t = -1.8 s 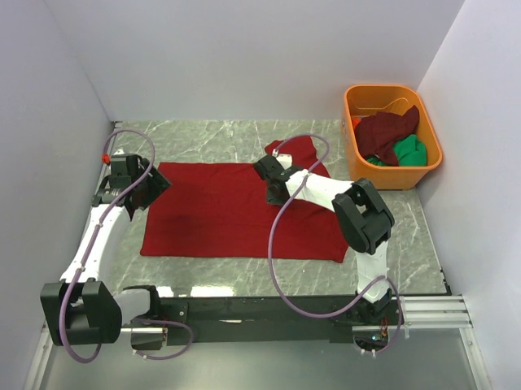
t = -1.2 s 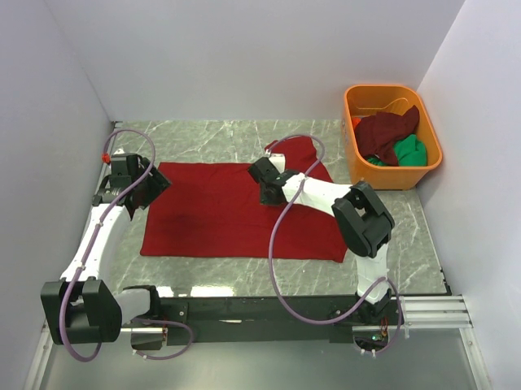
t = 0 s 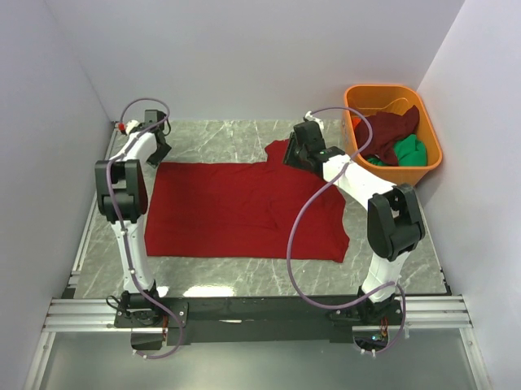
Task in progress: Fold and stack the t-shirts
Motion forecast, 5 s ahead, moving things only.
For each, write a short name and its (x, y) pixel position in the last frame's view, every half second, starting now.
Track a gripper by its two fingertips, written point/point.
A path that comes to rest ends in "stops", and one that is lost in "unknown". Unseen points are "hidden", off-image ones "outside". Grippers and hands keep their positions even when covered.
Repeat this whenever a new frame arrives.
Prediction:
robot's left gripper: (155, 165)/(162, 157) (158, 157)/(164, 150) (164, 163)/(169, 158) (162, 164)/(168, 158) (162, 164)/(166, 160) (164, 163)/(164, 163) (166, 161)/(166, 161) (166, 160)/(166, 160) (166, 160)/(166, 160) (166, 159)/(166, 159) (162, 152)/(162, 152)
robot's right gripper: (284, 160)/(293, 162) (284, 160)/(292, 163) (287, 161)/(295, 163) (291, 163)/(298, 166) (293, 162)/(300, 165) (300, 161)/(308, 164) (307, 156)/(315, 159) (309, 149)/(317, 152) (311, 151)/(317, 154) (313, 152)/(313, 152) (319, 139)/(319, 139)

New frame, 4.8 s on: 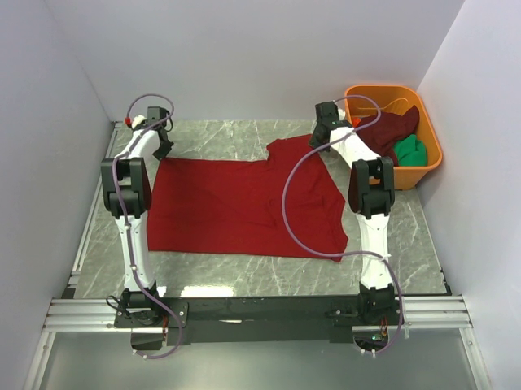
robot's left gripper: (163, 156)/(163, 156) (162, 145)/(162, 145) (154, 150)/(154, 150) (151, 169)/(151, 169) (151, 179)/(151, 179) (152, 190)/(152, 190) (146, 193)/(150, 184) (204, 174)/(212, 168) (213, 189)/(221, 184) stops
robot's right gripper: (315, 148)/(315, 148) (321, 136)/(321, 136) (327, 154)/(327, 154) (331, 175)/(331, 175) (331, 189)/(331, 189) (329, 199)/(329, 199) (325, 197)/(336, 202) (312, 173)/(322, 177) (285, 176)/(294, 177) (286, 180)/(295, 182) (287, 181)/(287, 181)

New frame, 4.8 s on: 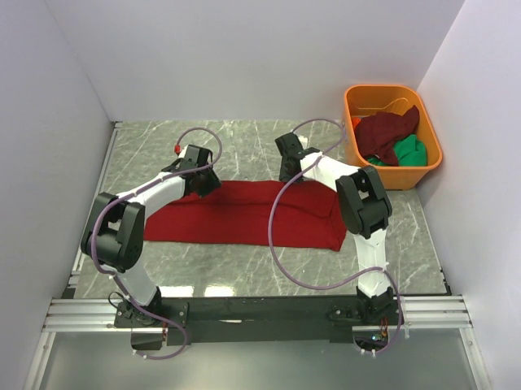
robot's left gripper: (212, 190)/(220, 186) (213, 190)/(220, 186) (211, 191)/(216, 187) (207, 194)/(211, 191) (225, 197)/(232, 192) (258, 209)/(268, 208) (266, 216)/(276, 217) (266, 220)/(275, 221) (271, 221)/(274, 222) (272, 216)/(272, 216) (269, 209)/(269, 209)
robot's right gripper: (285, 181)/(290, 181) (290, 179)/(290, 179) (289, 191)/(289, 191) (282, 208)/(282, 208) (270, 211)/(277, 213) (316, 185)/(326, 190) (315, 191)/(326, 195) (313, 190)/(322, 194) (313, 195)/(317, 197) (319, 199)/(319, 199) (322, 213)/(322, 213)

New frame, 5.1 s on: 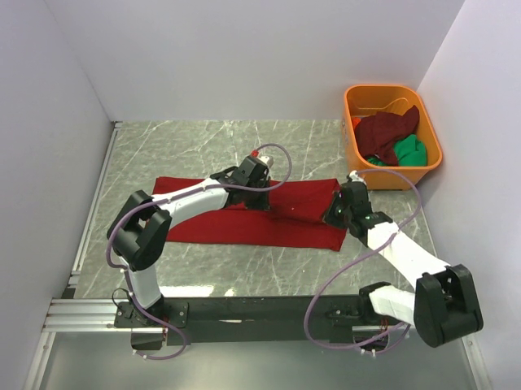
red t-shirt: (246, 213) (246, 213) (246, 213) (246, 213) (246, 213) (246, 213) (246, 213) (246, 213) (244, 212) (238, 211) (229, 211)
robot's left gripper: (269, 209)/(269, 209) (269, 214)/(272, 215) (268, 214)/(271, 214) (273, 207)/(276, 207) (288, 225)/(292, 225) (287, 238)/(290, 238) (267, 208)/(271, 207) (214, 213)/(217, 212) (205, 221)/(207, 220) (213, 235)/(214, 235) (243, 243)/(246, 241)
robot's right gripper: (322, 216)/(322, 216) (324, 231)/(324, 231) (330, 226)/(330, 227) (323, 223)/(326, 224) (324, 220)/(326, 221) (328, 228)/(331, 229) (321, 232)/(324, 233) (320, 231)/(322, 232) (304, 216)/(308, 217) (290, 198)/(294, 199) (274, 173)/(278, 173)

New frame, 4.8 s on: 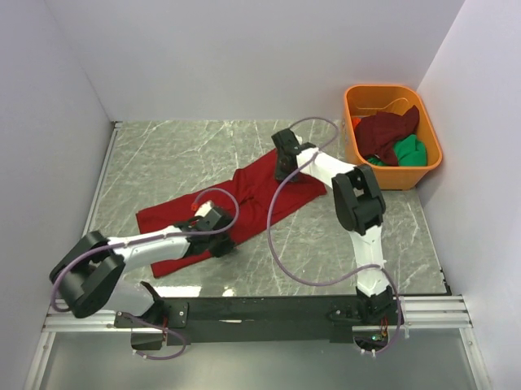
red t-shirt: (229, 212) (229, 209) (229, 207) (236, 214) (246, 223) (249, 225) (247, 223) (247, 223) (246, 219) (242, 209) (240, 204)
robot's left gripper: (233, 249)/(234, 248) (235, 211)/(240, 209) (204, 233)/(208, 232) (217, 239)/(220, 238) (259, 263)/(262, 262) (244, 214)/(252, 211) (221, 150)/(233, 145) (231, 149)/(243, 147) (241, 145)/(241, 145) (215, 132)/(217, 131) (195, 143)/(204, 135)
robot's right gripper: (279, 181)/(283, 182) (268, 166)/(283, 167) (274, 169)/(289, 172) (276, 179)/(291, 181) (281, 174)/(296, 175) (274, 168)/(289, 168) (262, 163)/(279, 162) (271, 151)/(289, 153) (281, 172)/(298, 176) (282, 178)/(299, 182) (281, 199)/(297, 202)

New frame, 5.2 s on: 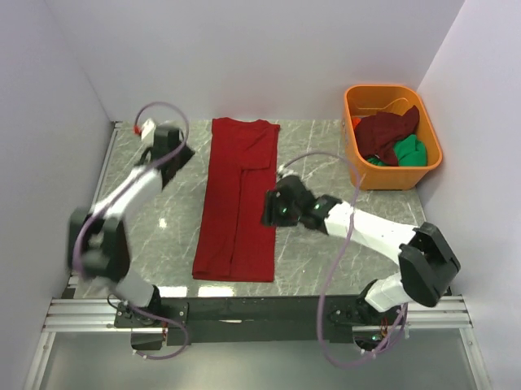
robot's left gripper: (184, 158)/(191, 151) (171, 232)/(177, 225) (173, 242)/(179, 235) (179, 242)/(185, 236) (187, 255)/(195, 247) (195, 261)/(203, 253) (205, 270)/(213, 263) (196, 279)/(207, 271) (195, 280)/(205, 274) (200, 278)/(206, 274) (215, 278)/(215, 278)
robot's right gripper: (262, 221)/(276, 220) (225, 267)/(236, 263) (223, 268)/(231, 266) (234, 272)/(234, 272) (245, 275)/(245, 275) (261, 280)/(261, 280) (276, 277)/(276, 277) (279, 271)/(286, 271) (284, 272)/(291, 273) (278, 272)/(283, 274) (291, 271)/(291, 271)

